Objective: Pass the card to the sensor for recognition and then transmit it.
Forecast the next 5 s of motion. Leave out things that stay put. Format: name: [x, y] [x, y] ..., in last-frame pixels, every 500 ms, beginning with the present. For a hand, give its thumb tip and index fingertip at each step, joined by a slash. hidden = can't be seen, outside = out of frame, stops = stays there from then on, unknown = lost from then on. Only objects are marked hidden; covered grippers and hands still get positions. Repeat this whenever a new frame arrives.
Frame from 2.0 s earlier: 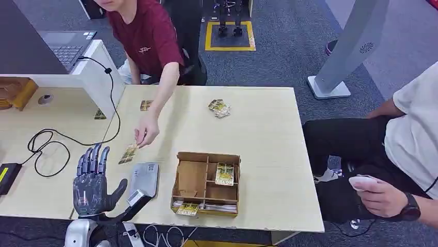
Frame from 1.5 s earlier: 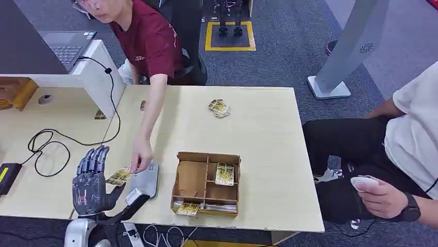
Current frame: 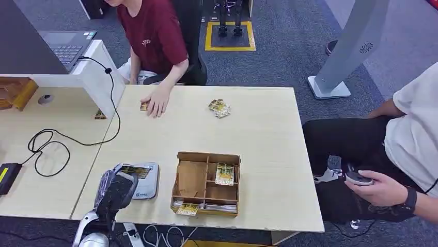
green and gold card: [135, 171] [136, 174] [138, 176] [139, 177] [141, 178] [136, 164] [124, 141] [118, 132] [120, 130] [137, 105] [146, 105]
white handheld controller: [360, 180] [349, 182] [345, 179] [349, 170] [353, 160] [349, 154] [339, 151] [335, 150] [338, 155] [348, 165] [399, 156]
robot hand: [130, 175]/[121, 165] [132, 176]/[125, 169] [134, 178]/[128, 171] [136, 179]/[131, 171] [138, 180]/[134, 171] [134, 166]/[126, 158] [123, 143]/[113, 137] [116, 134]/[112, 128] [118, 133]/[116, 128] [132, 143]/[94, 114] [133, 156]/[98, 122]
right hand of person in red: [142, 102]/[149, 113] [143, 101]/[151, 108] [143, 102]/[151, 106] [142, 104]/[150, 109] [141, 106]/[148, 112] [139, 107]/[147, 114] [133, 106]/[138, 113] [121, 104]/[120, 112] [130, 125]/[128, 130] [146, 104]/[143, 107] [151, 101]/[152, 106]
operator's hand with wristwatch: [359, 172]/[345, 182] [348, 175]/[336, 185] [343, 172]/[331, 182] [348, 162]/[334, 171] [353, 153]/[338, 160] [348, 145]/[334, 152] [335, 142]/[325, 150] [333, 141]/[322, 148] [335, 145]/[324, 156] [348, 156]/[337, 164] [408, 152]/[384, 150]

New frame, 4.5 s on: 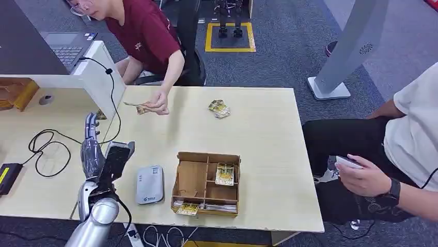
green and gold card: [137, 105] [146, 105] stops
yellow picture card: [188, 209] [188, 209] [188, 209] [188, 209] [188, 209] [188, 209] [188, 209] [188, 209] [188, 209] hidden [185, 197]
white handheld controller: [348, 165] [399, 156] [427, 147] [405, 150] [391, 149] [380, 146] [369, 144] [361, 144] [361, 145] [368, 143] [391, 128]
robot hand: [132, 143]/[94, 114] [133, 156]/[98, 122] [159, 203]/[138, 156] [177, 231]/[164, 184] [182, 232]/[179, 194] [185, 233]/[184, 196] [191, 230]/[193, 195] [194, 224]/[199, 190] [193, 218]/[197, 189] [186, 206]/[189, 198] [184, 198]/[187, 192]
right hand of person in red: [146, 104]/[143, 107] [151, 101]/[152, 106] [152, 99]/[155, 105] stops
left hand of person in red: outside outside [46, 29]/[42, 27] outside outside outside outside outside outside [34, 28]/[27, 21] outside
operator's hand with wristwatch: [348, 156]/[337, 164] [408, 152]/[384, 150] [413, 136]/[411, 149] [393, 139]/[393, 150] [381, 141]/[382, 152] [370, 141]/[371, 152] [360, 140]/[360, 150] [351, 140]/[352, 150] [352, 142]/[353, 150] [359, 141]/[359, 148] [381, 125]/[379, 133]

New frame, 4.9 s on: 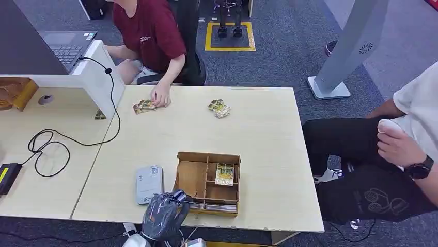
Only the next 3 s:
yellow picture card: [186, 203] [180, 174] [165, 141] [148, 124] [142, 118] [146, 106] [146, 106]
white handheld controller: [390, 130] [395, 120] [366, 125] [346, 132] [356, 151] [387, 214] hidden
robot hand: [187, 204]/[189, 197] [174, 174]/[178, 169] [159, 140]/[162, 135] [146, 123]/[147, 117] [138, 122]/[134, 110] [114, 129]/[86, 93] [58, 146]/[21, 105]
right hand of person in red: [151, 99]/[155, 105] [156, 100]/[160, 108] [160, 98]/[161, 104] [154, 107]/[153, 114] [151, 113]/[149, 118] [153, 102]/[150, 107] [149, 103]/[149, 110]
operator's hand with wristwatch: [380, 127]/[378, 135] [385, 118]/[382, 127] [356, 123]/[354, 132] [336, 130]/[336, 139] [344, 146]/[345, 157] [375, 199]/[380, 218] outside

